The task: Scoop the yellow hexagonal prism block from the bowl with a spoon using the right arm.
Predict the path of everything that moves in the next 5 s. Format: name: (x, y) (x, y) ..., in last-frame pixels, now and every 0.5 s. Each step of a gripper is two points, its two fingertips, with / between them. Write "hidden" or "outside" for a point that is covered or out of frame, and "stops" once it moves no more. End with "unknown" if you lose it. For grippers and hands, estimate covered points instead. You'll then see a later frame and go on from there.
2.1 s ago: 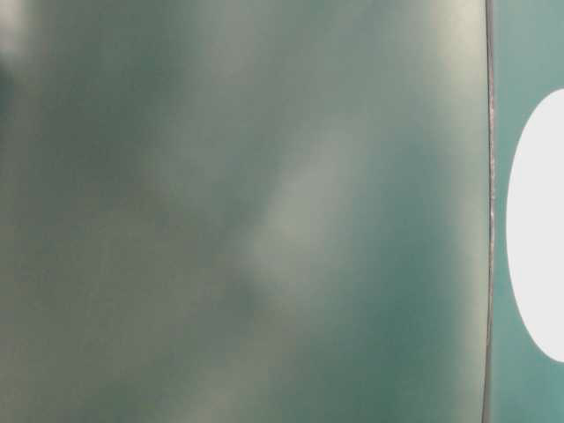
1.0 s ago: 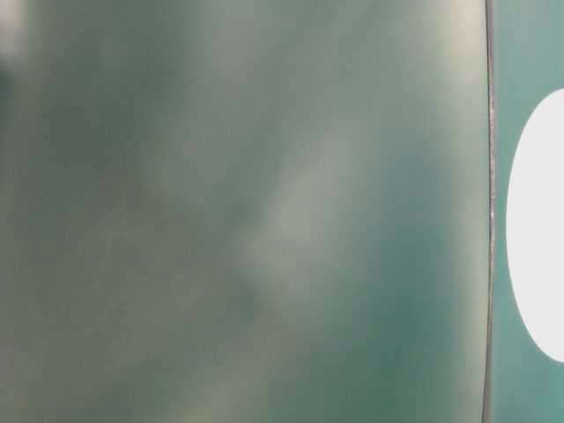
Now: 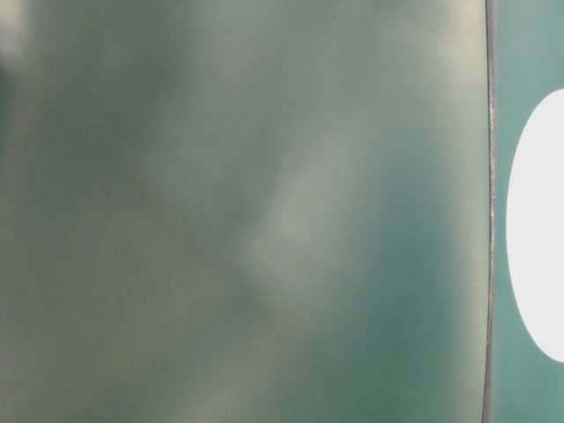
robot's right gripper: outside outside outside outside outside outside outside outside outside outside outside/(394, 20)

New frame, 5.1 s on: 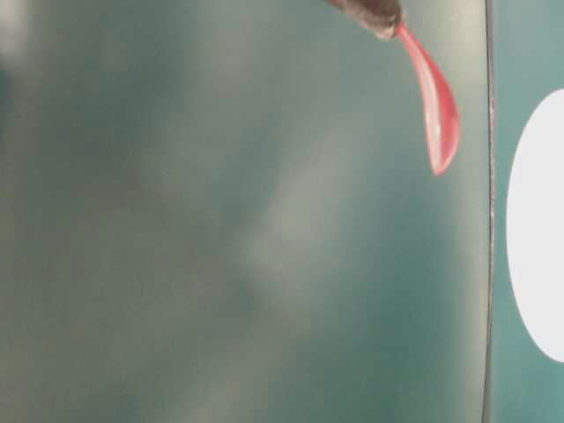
red plastic spoon: (426, 72) (444, 103) (469, 127) (503, 133) (527, 120) (538, 109) (545, 119) (552, 128) (548, 157) (544, 185) (541, 208)
robot's right gripper: (376, 22)/(380, 38) (382, 74)/(389, 85) (413, 110)/(420, 111) (446, 119)/(445, 115) (490, 113)/(483, 110) (503, 109)/(495, 105) (529, 108)/(518, 104) (538, 130)/(525, 123) (535, 173)/(523, 161) (516, 207)/(507, 192) (506, 222)/(498, 205)

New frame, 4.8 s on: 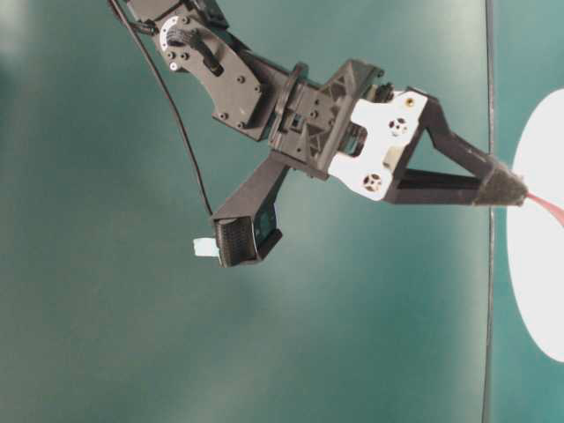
red plastic spoon: (542, 203) (538, 217) (535, 232) (508, 224) (481, 217) (440, 204) (360, 185) (349, 178) (339, 171) (330, 166) (327, 167)
yellow hexagonal prism block: hidden hidden hidden hidden (514, 292) (459, 276) (367, 252) (353, 240) (340, 228) (328, 219) (325, 220)
robot's right gripper: (509, 218)/(501, 201) (491, 235)/(485, 217) (484, 241)/(479, 222) (459, 235)/(457, 217) (422, 214)/(424, 199) (382, 184)/(388, 174) (307, 149)/(319, 148) (289, 138)/(303, 138) (296, 113)/(305, 119) (294, 114)/(303, 119) (290, 114)/(298, 121)

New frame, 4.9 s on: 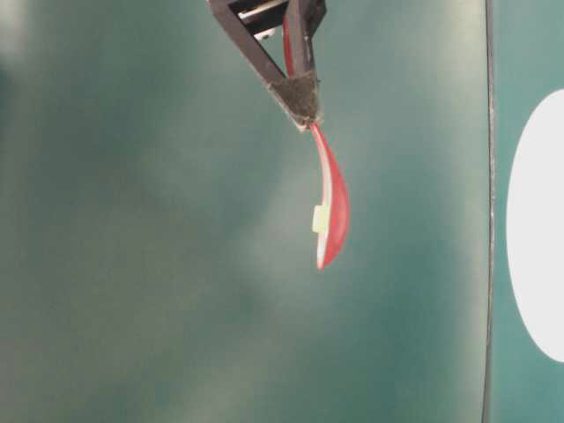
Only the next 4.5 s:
red plastic spoon: (327, 167) (325, 167) (326, 168) (328, 168) (331, 165) (316, 164) (298, 161) (304, 158) stops
yellow hexagonal prism block: (325, 219) (323, 220) (325, 220) (328, 220) (332, 217) (315, 216) (297, 214) (305, 211) stops
robot's right gripper: (291, 114)/(299, 120) (290, 114)/(297, 121) (288, 115)/(295, 122) (290, 114)/(297, 121) (297, 112)/(303, 120) (289, 113)/(296, 120) (258, 104)/(266, 114) (267, 102)/(275, 112) stops

